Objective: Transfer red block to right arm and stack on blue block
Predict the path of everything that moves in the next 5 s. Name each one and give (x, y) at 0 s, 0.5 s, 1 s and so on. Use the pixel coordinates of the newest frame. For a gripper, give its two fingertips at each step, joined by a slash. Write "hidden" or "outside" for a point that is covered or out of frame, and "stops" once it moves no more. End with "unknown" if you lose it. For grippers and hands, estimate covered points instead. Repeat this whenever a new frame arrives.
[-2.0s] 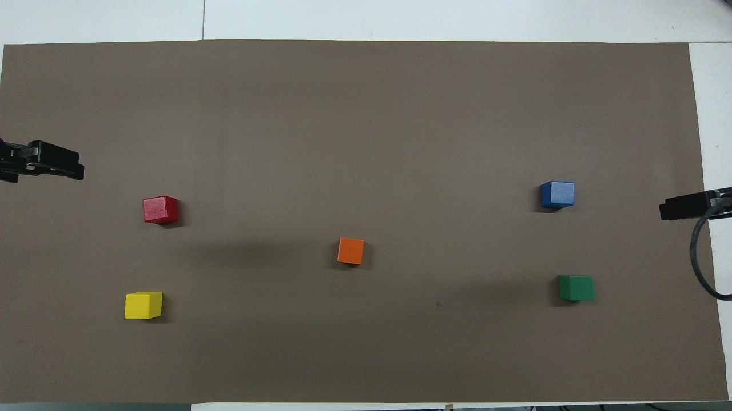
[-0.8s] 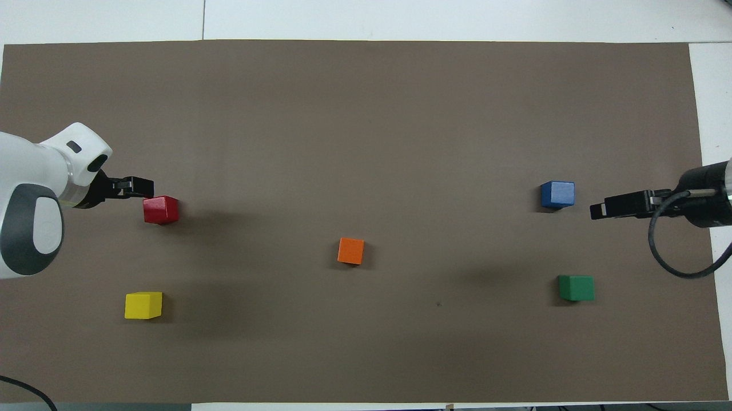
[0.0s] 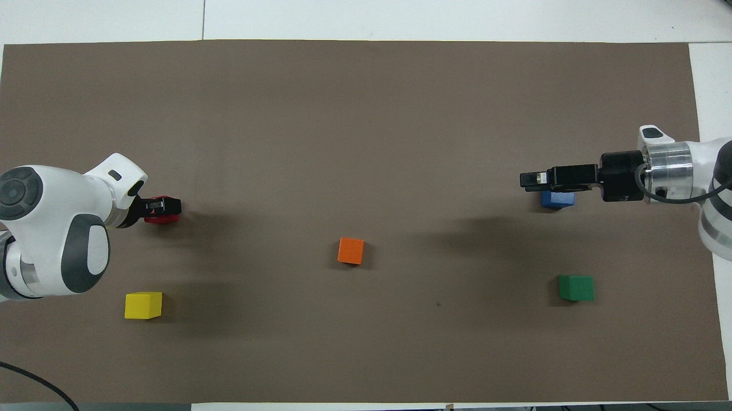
red block: (161, 210) (159, 209) (189, 200) (263, 219) (317, 205) (350, 212) (366, 220) (364, 219) (359, 214) (355, 196) (361, 165)
robot's left gripper: (174, 208)/(134, 213) (170, 205)/(147, 211) (197, 184)/(173, 203) (277, 208)/(263, 242) (324, 178)/(325, 216) (354, 186)/(357, 223) (367, 200)/(369, 236) (365, 199)/(366, 235) (321, 163)/(322, 226) (207, 150)/(194, 208) (123, 165)/(87, 205)
robot's right gripper: (523, 185)/(519, 180) (468, 186)/(488, 182) (412, 183)/(450, 180) (373, 196)/(421, 191) (363, 204)/(413, 197) (354, 207)/(402, 200) (341, 211)/(378, 205) (344, 208)/(372, 204) (342, 203)/(369, 198) (334, 184)/(359, 177) (343, 158)/(359, 144)

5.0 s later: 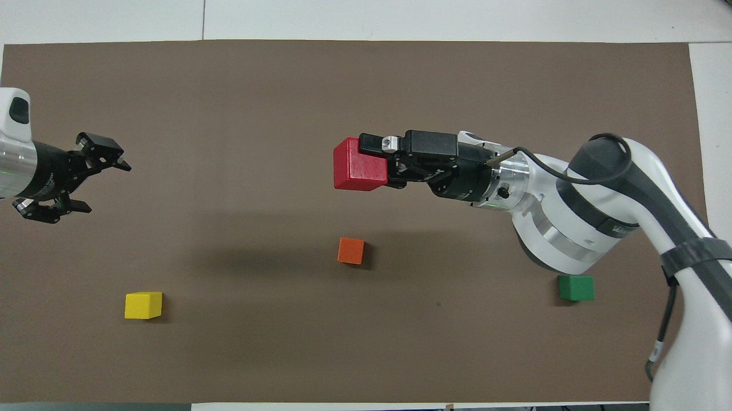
red block: (360, 164) (407, 175) (472, 194) (541, 198) (564, 203) (575, 201) (570, 195) (570, 189) (574, 188) (568, 189) (564, 187)
robot's left gripper: (123, 165)/(87, 205) (104, 168)/(54, 190) (92, 163)/(37, 178) (109, 172)/(55, 185) (103, 166)/(45, 174) (106, 152)/(48, 157) (105, 153)/(47, 158) (93, 152)/(34, 158) stops
robot's right gripper: (343, 158)/(358, 144) (395, 167)/(396, 152) (470, 187)/(453, 181) (550, 186)/(522, 187) (580, 195)/(551, 196) (588, 190)/(561, 190) (581, 183)/(555, 182) (581, 179)/(556, 178) (586, 180)/(560, 178) (579, 181)/(555, 178) (588, 182)/(547, 177)

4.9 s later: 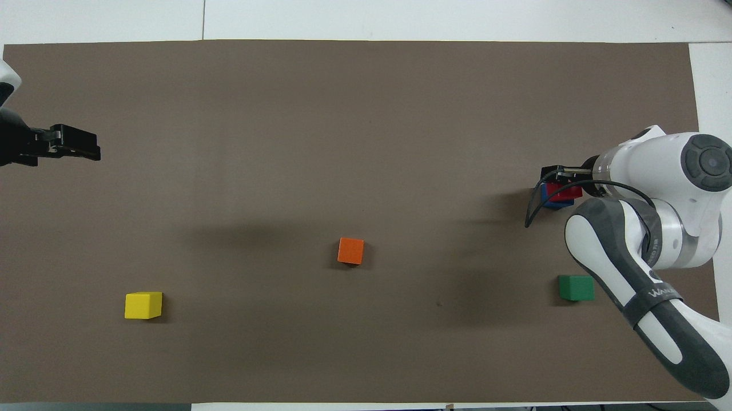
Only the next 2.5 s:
robot's right gripper: (586, 182)/(548, 177) (600, 173)/(555, 170) (632, 164)/(581, 165) (691, 180)/(630, 184) (718, 203)/(654, 204) (707, 202)/(647, 206)

